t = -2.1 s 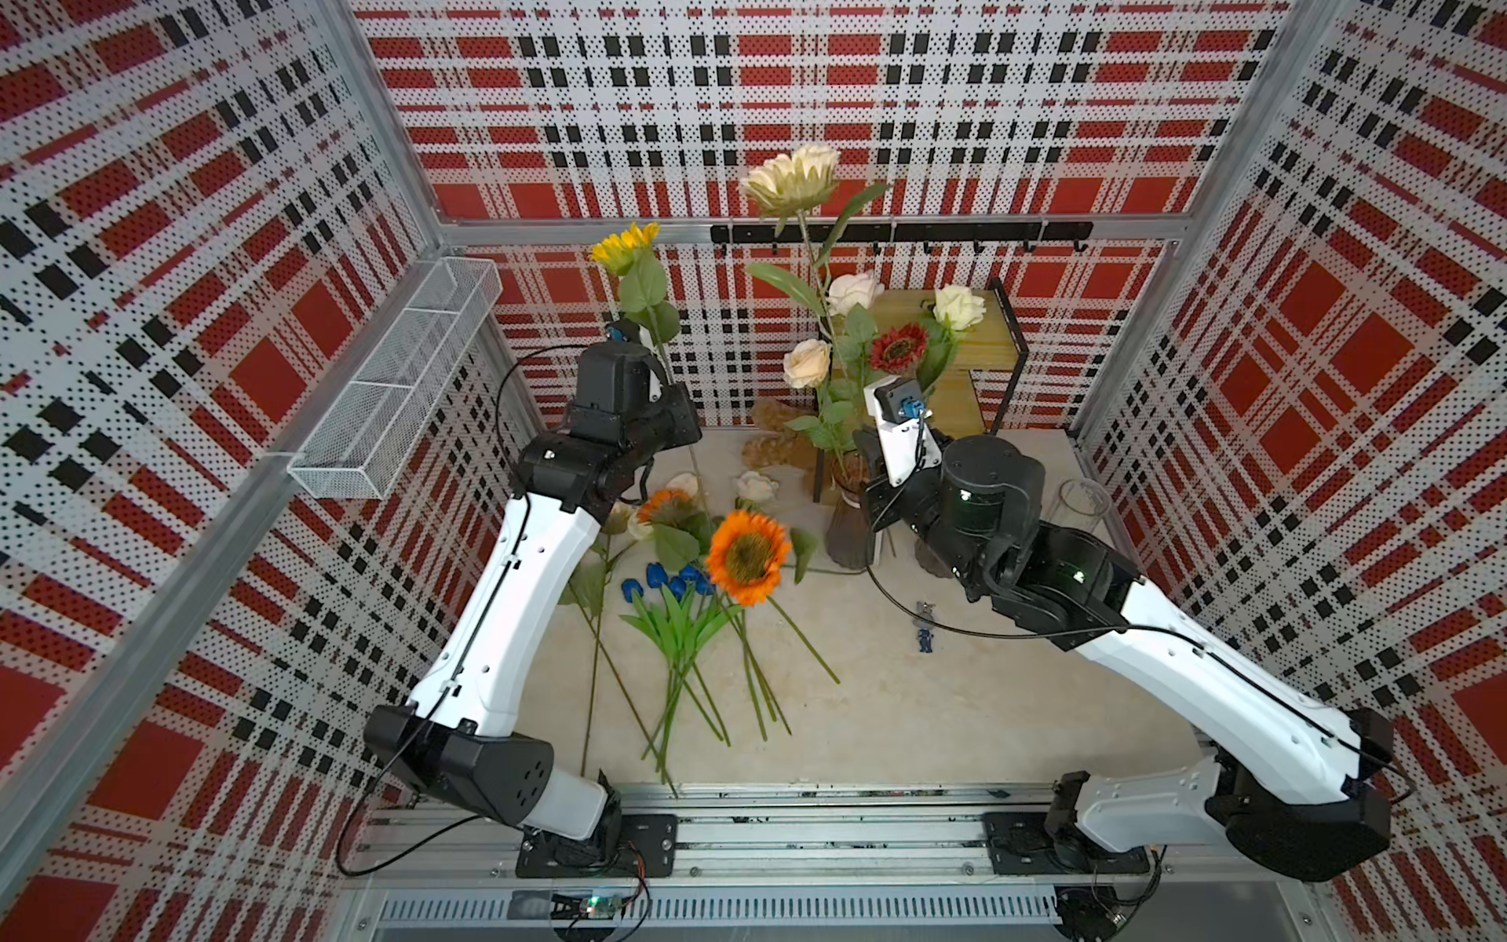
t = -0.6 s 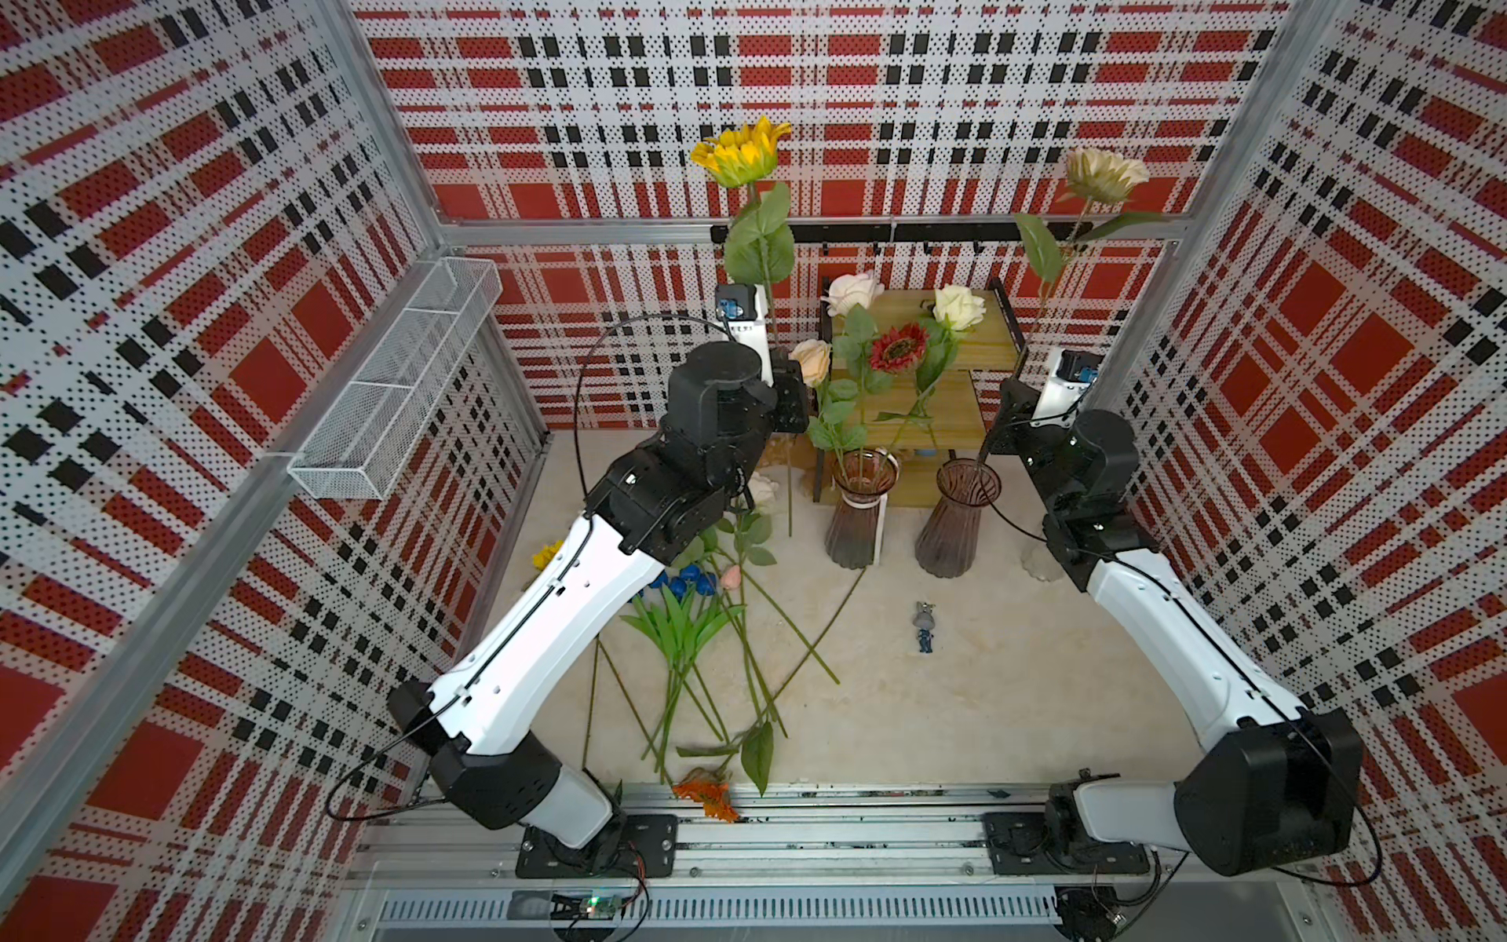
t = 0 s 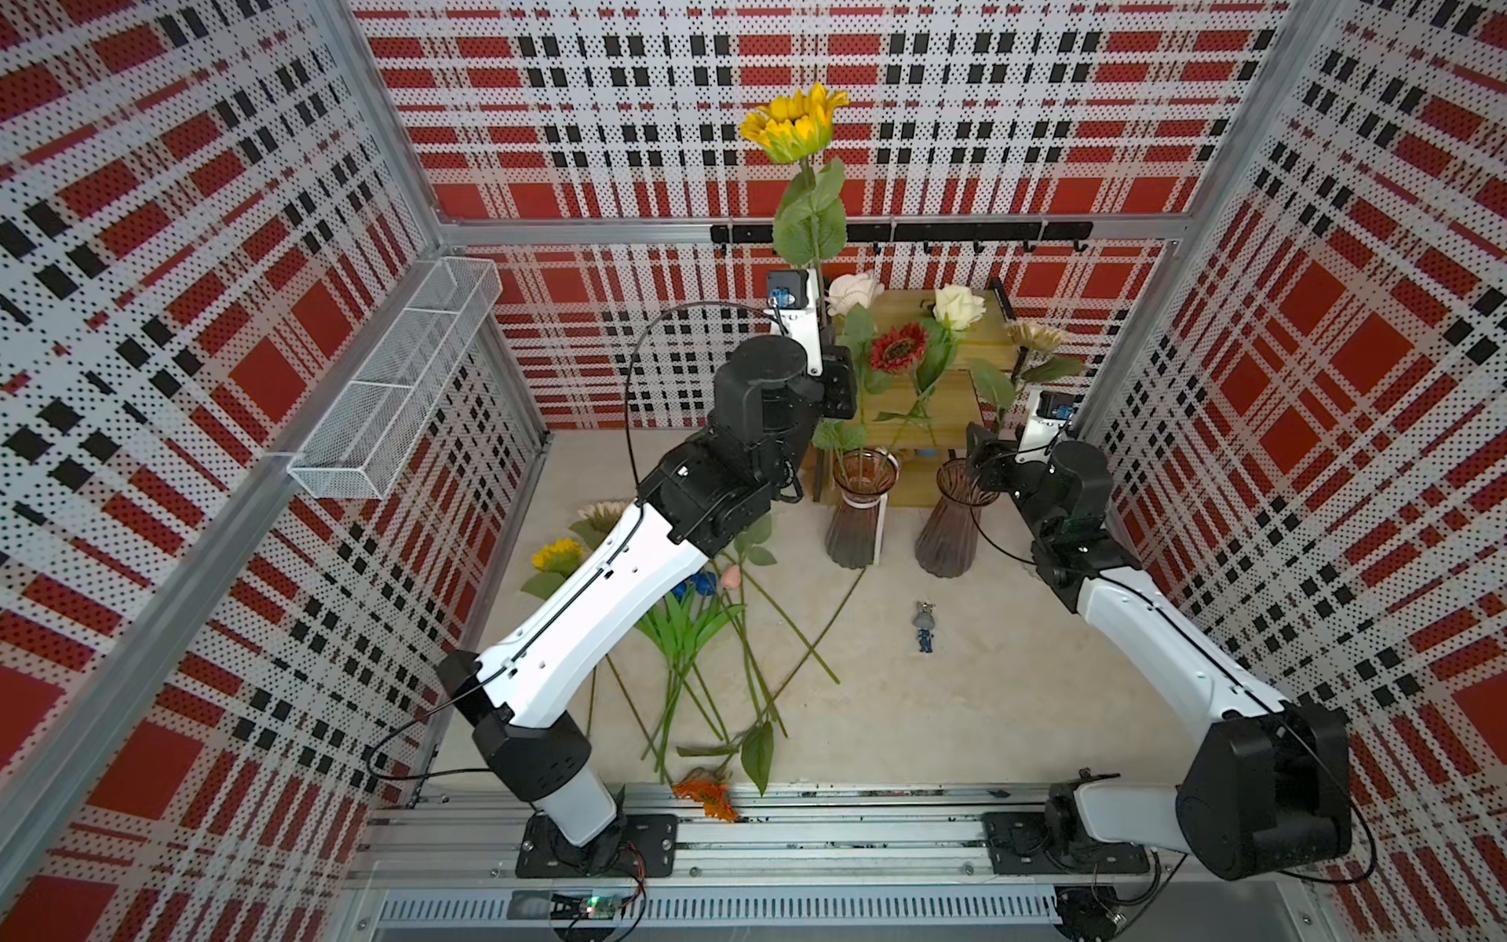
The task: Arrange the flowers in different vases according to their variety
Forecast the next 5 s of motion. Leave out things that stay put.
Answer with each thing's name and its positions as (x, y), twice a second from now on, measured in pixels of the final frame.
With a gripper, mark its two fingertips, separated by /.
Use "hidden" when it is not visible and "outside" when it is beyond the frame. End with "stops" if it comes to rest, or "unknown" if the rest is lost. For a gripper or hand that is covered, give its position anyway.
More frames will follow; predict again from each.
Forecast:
yellow sunflower: (812, 231) (878, 221) (951, 256) (965, 306) (987, 370) (991, 384) stops
robot's left gripper: (829, 333)/(832, 333) (895, 319)/(898, 320) (967, 334)/(970, 334) (978, 359)/(981, 359) (948, 385)/(1013, 399) (892, 381)/(967, 394) (729, 417)/(795, 406) (647, 468)/(703, 441) (615, 483)/(669, 453) (608, 484)/(661, 454) (603, 487)/(655, 457)
robot's right gripper: (972, 425)/(1020, 429) (1018, 448)/(1084, 459) (1035, 496)/(1103, 512) (1038, 504)/(1107, 521) (1028, 507)/(1095, 520) (948, 546)/(1011, 535) (858, 642)/(903, 597) (802, 701)/(821, 644) (793, 712)/(805, 657) (775, 706)/(784, 658) (774, 700)/(779, 671)

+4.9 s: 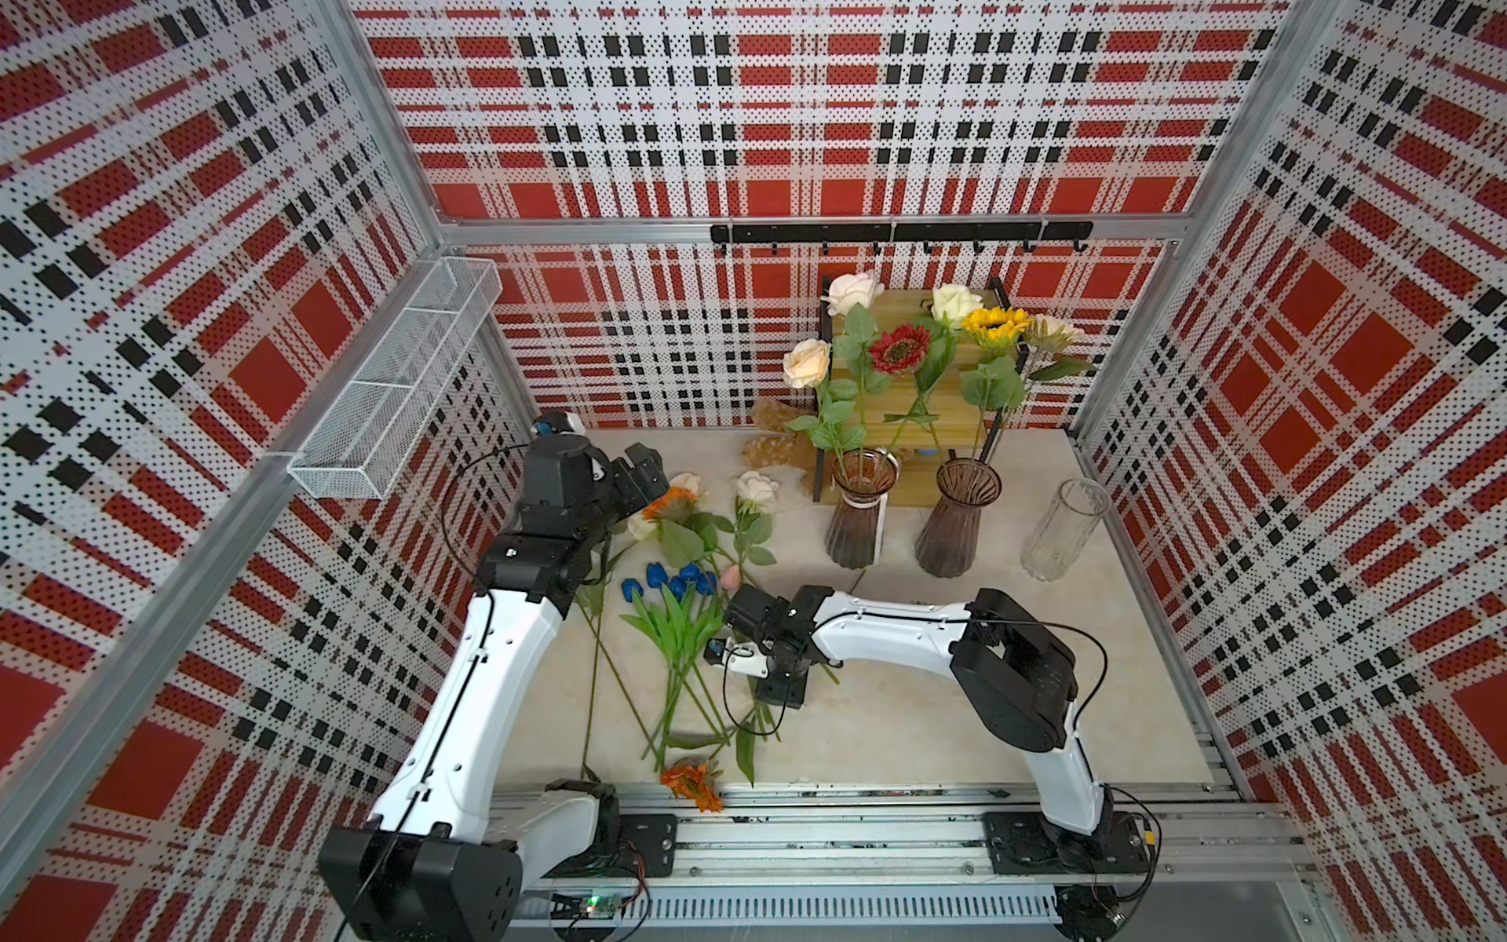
orange sunflower: (742, 728) (734, 670) (738, 594) (791, 479) (869, 390) (989, 326) (1086, 299) (1138, 301) (1151, 304) (1123, 328) (1057, 396)
orange sunflower: (699, 565) (699, 565) (699, 565) (699, 565) (699, 565) (699, 565) (702, 564) (704, 536) (689, 483) (659, 383) (624, 221)
robot's left gripper: (603, 487)/(655, 457) (604, 487)/(656, 457) (604, 490)/(654, 460) (627, 537)/(673, 507) (684, 583)/(714, 567) (701, 594)/(722, 583) (714, 598)/(726, 593) (722, 583)/(724, 581) (713, 520)/(716, 519) (691, 451)/(694, 449) (701, 330)/(704, 328)
robot's right gripper: (773, 701)/(779, 670) (780, 673)/(781, 668) (777, 623)/(779, 617) (838, 517)/(842, 513) (895, 460)/(901, 456) (985, 419)/(993, 416) (1045, 405)/(1052, 404) (1070, 404)/(1078, 404) (1073, 375)/(1080, 375) (1046, 388)/(1052, 388) (996, 428)/(1061, 439)

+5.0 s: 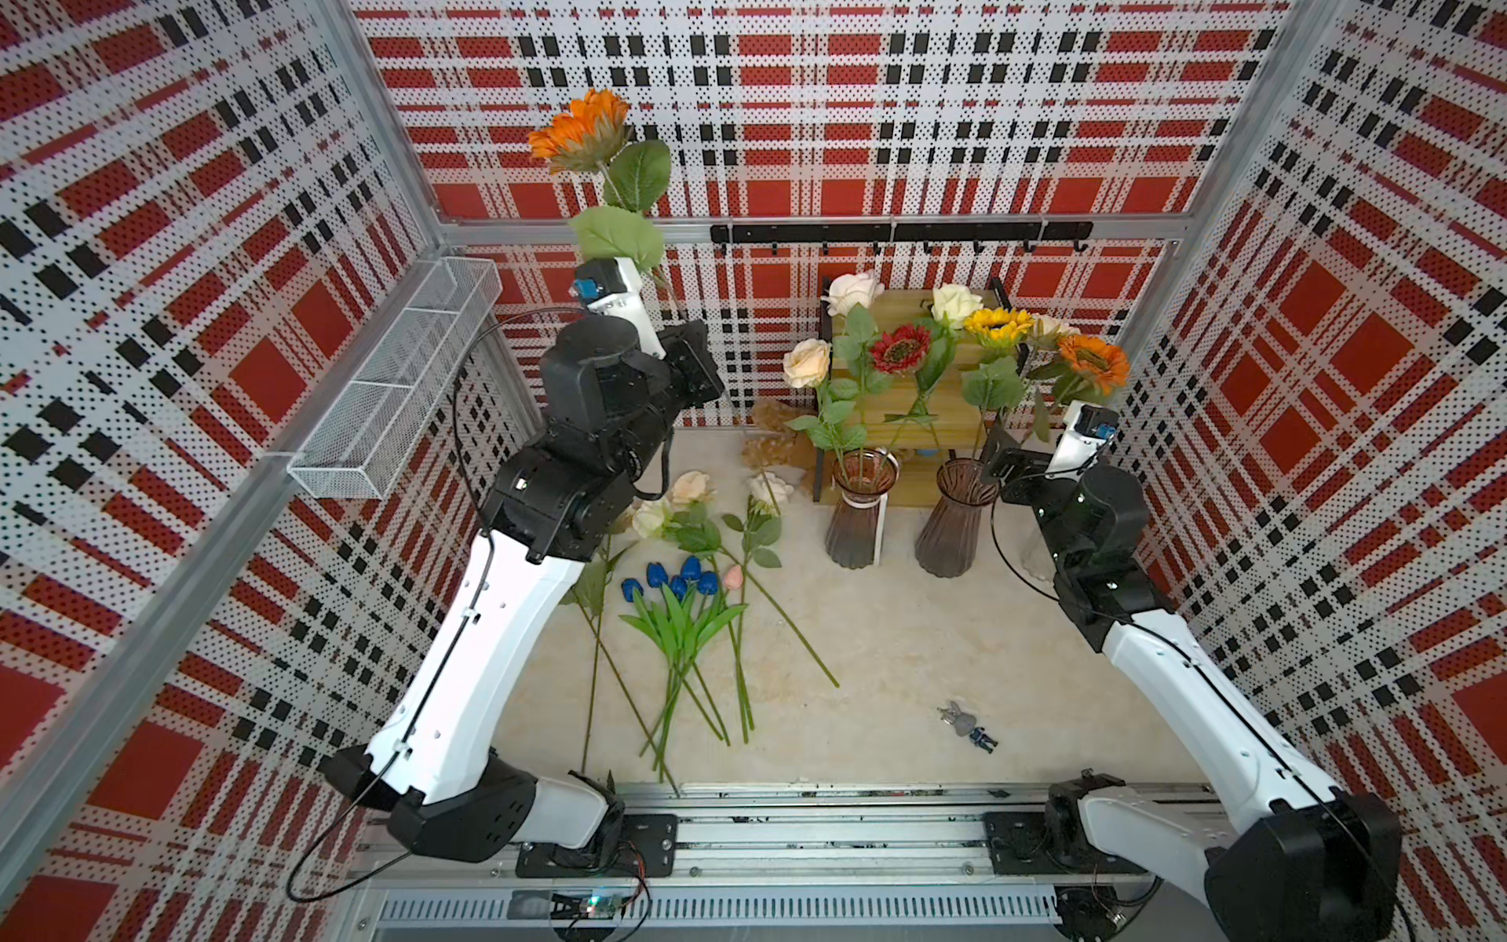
orange sunflower: (624, 221) (764, 201) (889, 214) (952, 263) (967, 305) (966, 351) (962, 366) (958, 381) (954, 398) stops
robot's left gripper: (701, 330)/(704, 328) (806, 303)/(809, 302) (918, 310)/(922, 310) (966, 349)/(969, 349) (979, 380)/(982, 380) (964, 385)/(1002, 392) (961, 405)/(1020, 423) (954, 414)/(1010, 436) (939, 444)/(990, 464) (899, 431)/(951, 452) (751, 443)/(802, 447)
robot's right gripper: (996, 428)/(1061, 439) (1020, 477)/(1086, 492) (920, 575)/(975, 569) (871, 625)/(921, 608) (840, 627)/(885, 603) (840, 626)/(885, 602) (837, 625)/(882, 600) (838, 625)/(883, 599) (839, 625)/(885, 600) (817, 625)/(861, 596) (782, 623)/(820, 593)

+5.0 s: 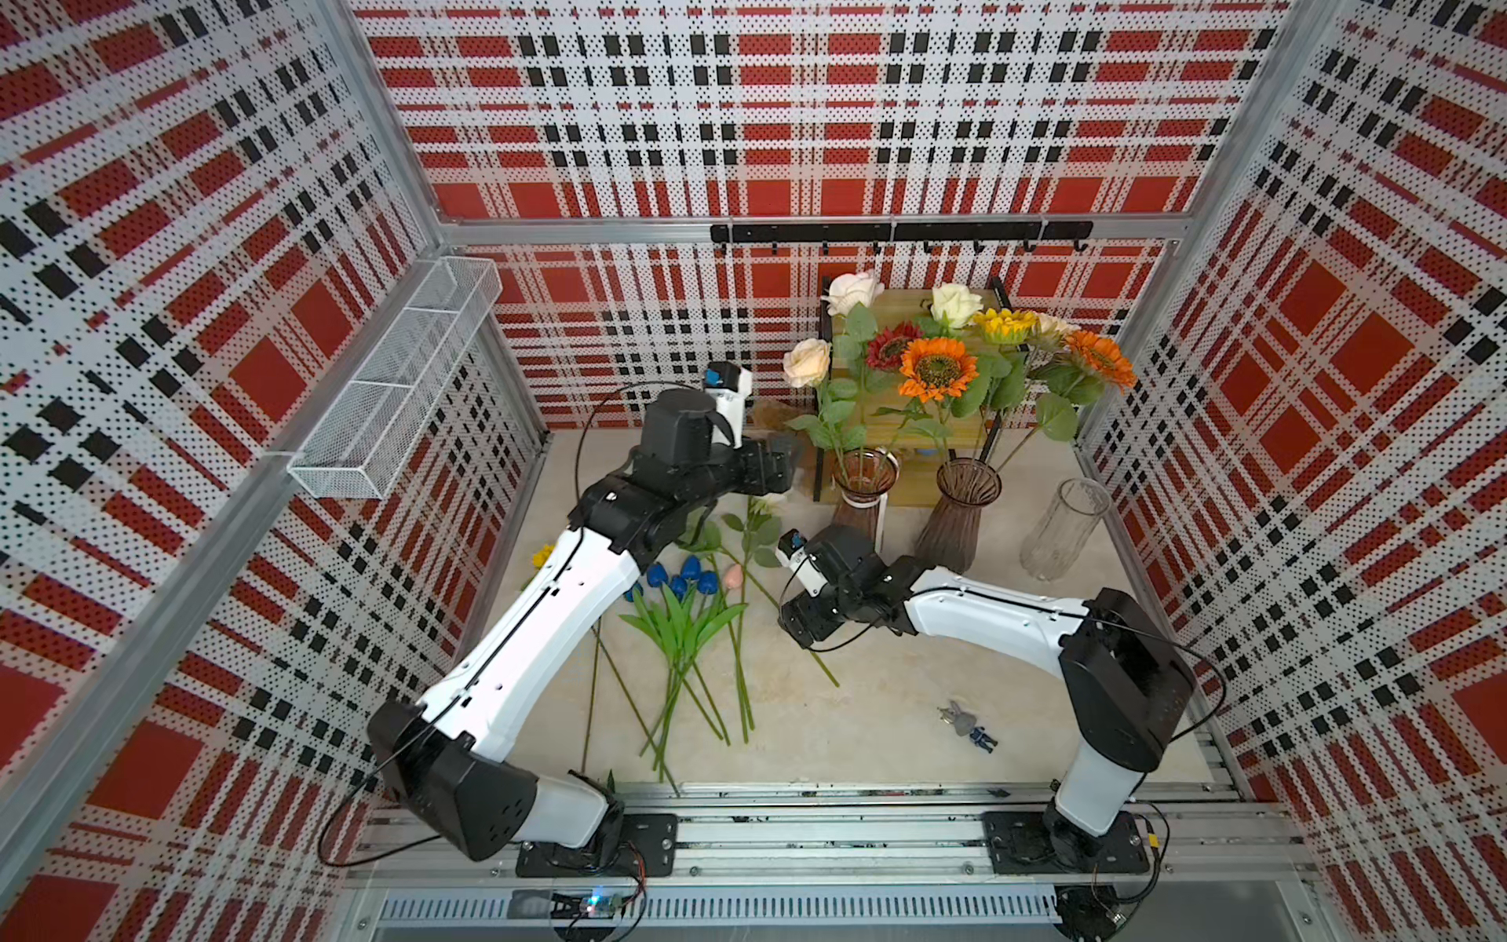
yellow sunflower: (589, 619) (589, 619) (589, 619) (589, 619) (591, 620) (596, 602) (603, 542) (611, 483) (603, 472) (591, 474) (580, 477)
robot's left gripper: (751, 443)/(802, 447) (633, 497)/(685, 477) (593, 578)/(641, 545) (597, 645)/(635, 616) (600, 668)/(627, 650) (613, 646)/(615, 644) (599, 546)/(601, 545) (637, 532)/(639, 530) (634, 530)/(636, 528) (623, 542)/(625, 541) (614, 541)/(616, 540)
robot's right gripper: (782, 623)/(820, 593) (764, 612)/(793, 589) (765, 616)/(793, 592) (762, 618)/(790, 596) (756, 613)/(783, 591) (731, 605)/(759, 584) (673, 603)/(698, 599) (626, 606)/(649, 609) (604, 611)/(627, 620) (592, 614)/(613, 626) (584, 606)/(602, 621)

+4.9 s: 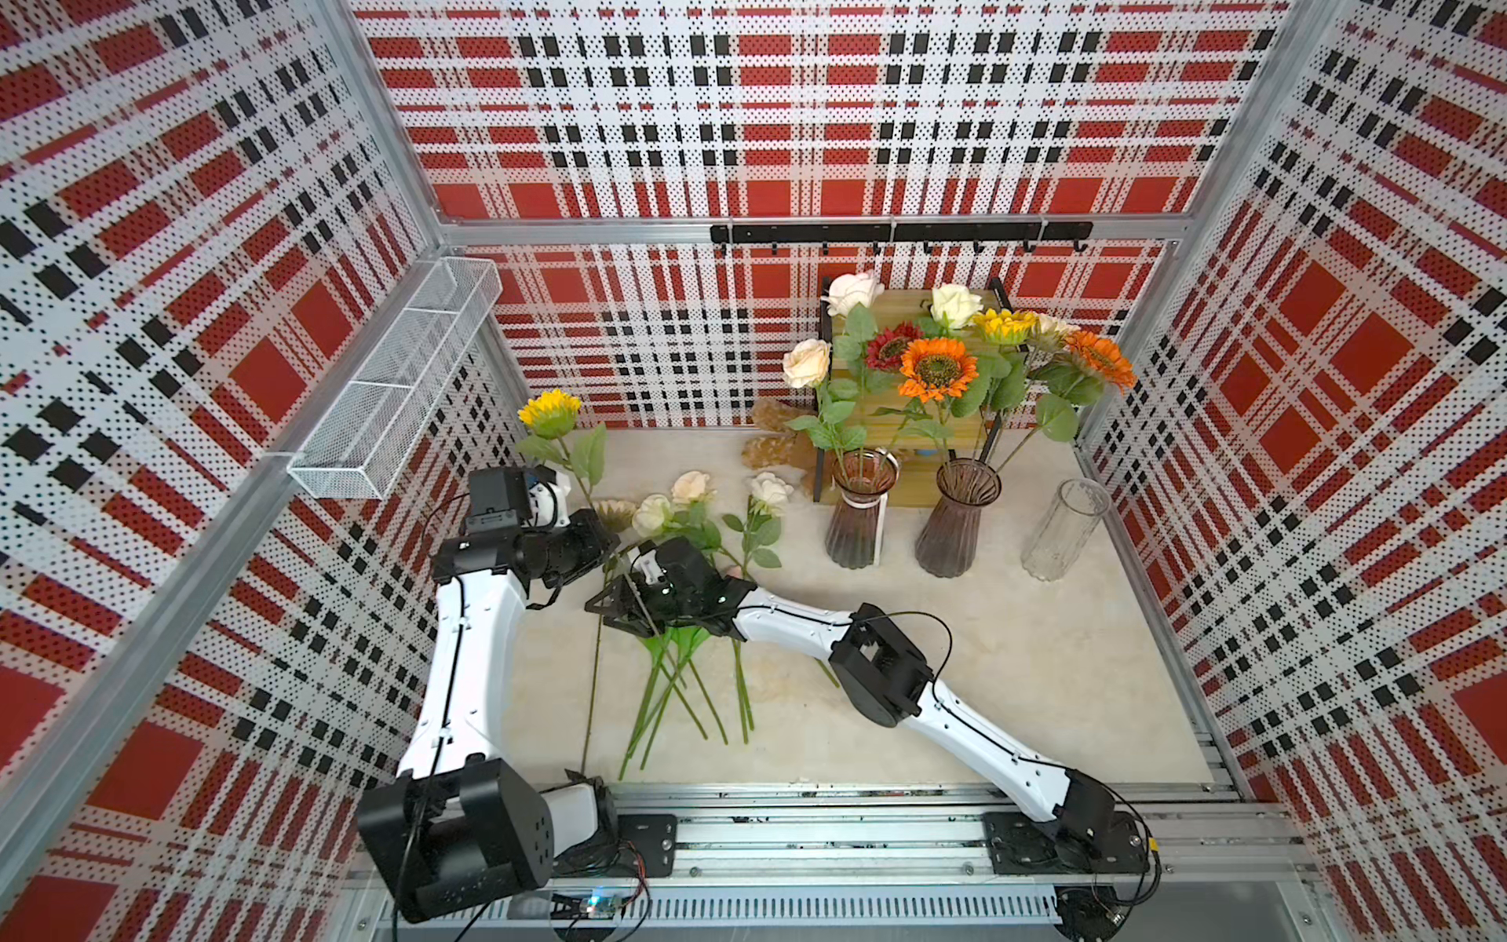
yellow sunflower: (582, 476) (576, 481) (571, 486) (592, 454) (587, 395) (597, 376) (640, 404) (665, 405) (696, 377) (732, 330) (825, 260)
robot's left gripper: (614, 542)/(616, 541) (613, 541)/(615, 540) (604, 552)/(606, 551) (615, 536)/(617, 535) (638, 445)/(640, 445) (650, 475)/(651, 474) (678, 487)/(680, 487) (700, 492)/(702, 492) (667, 492)/(699, 483) (578, 552)/(622, 526) (588, 611)/(625, 588)
robot's right gripper: (585, 607)/(604, 622) (584, 603)/(597, 617) (591, 610)/(593, 611) (615, 593)/(633, 601) (649, 549)/(680, 554) (726, 500)/(755, 503) (689, 536)/(708, 528) (680, 532)/(693, 525) (687, 525)/(690, 524) (722, 473)/(726, 471) (778, 416)/(782, 414)

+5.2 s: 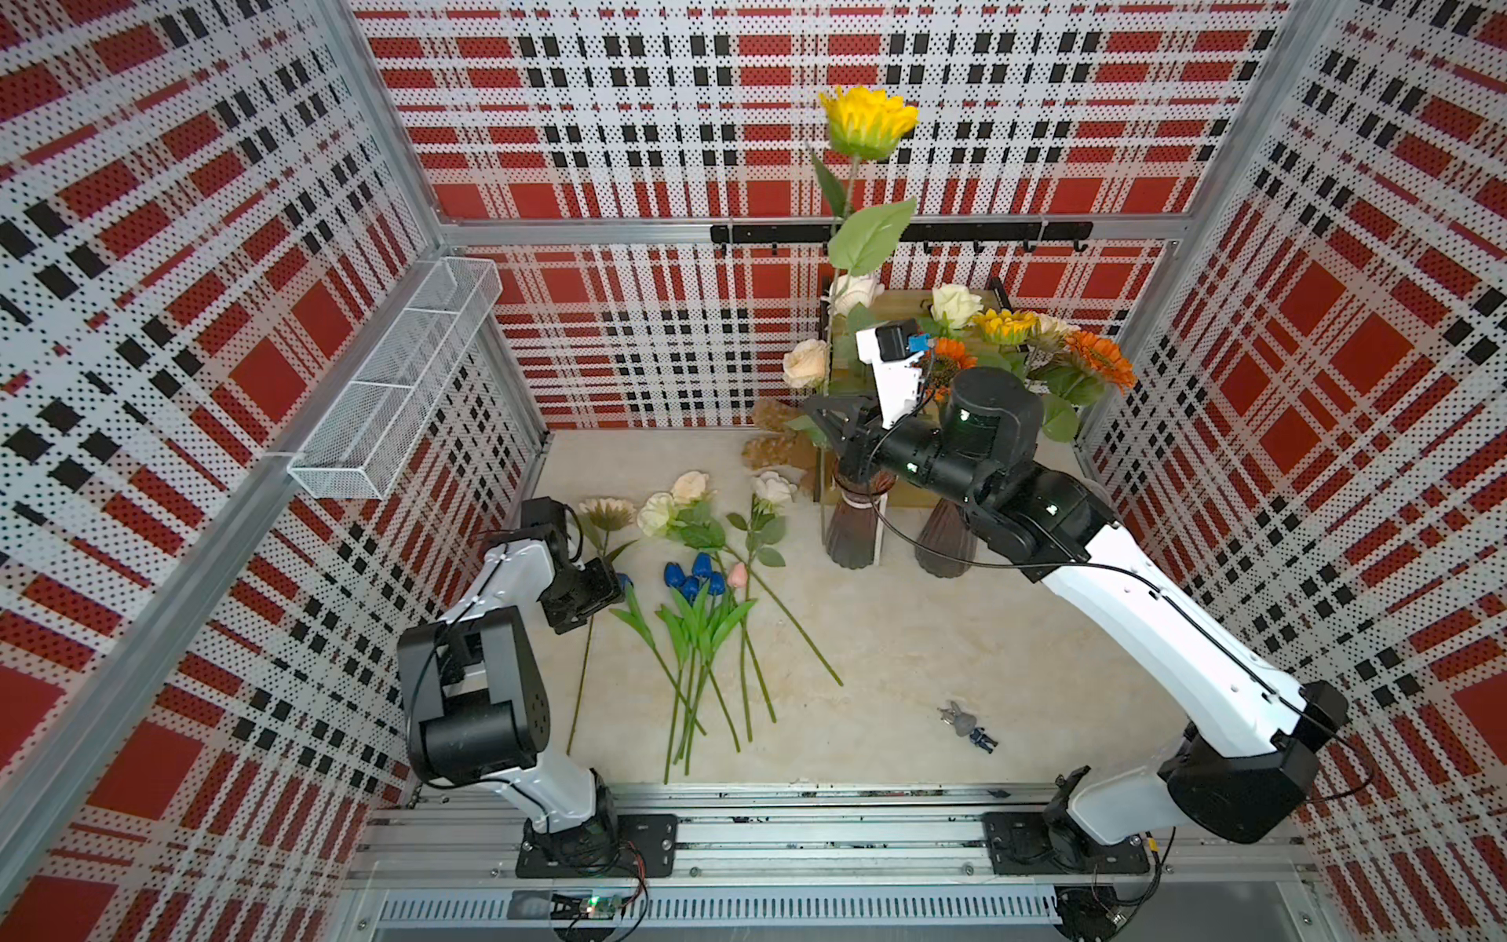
yellow sunflower: (862, 235) (888, 238) (1016, 250) (1116, 267) (1158, 273) (1119, 307) (1074, 395) (1080, 449) (1083, 430) stops
cream sunflower: (596, 586) (596, 586) (587, 553) (595, 456) (617, 383) (631, 356) (642, 345) (691, 337) (754, 332) (824, 367) (853, 383)
robot's left gripper: (586, 620)/(621, 600) (578, 630)/(605, 617) (592, 609)/(594, 609) (613, 493)/(615, 492) (650, 460)/(653, 460) (651, 446)/(654, 445) (666, 433)/(669, 433) (705, 429)/(708, 429) (760, 431)/(763, 431) (821, 463)/(824, 464) (844, 479)/(847, 480)
robot's right gripper: (807, 404)/(812, 402) (842, 402)/(847, 400) (945, 394)/(951, 392) (986, 432)/(992, 431) (1044, 387)/(1050, 388) (1006, 399)/(1011, 399) (982, 427)/(1045, 441) (975, 484)/(1034, 500) (935, 522)/(975, 527) (860, 484)/(884, 473) (842, 449)/(861, 440)

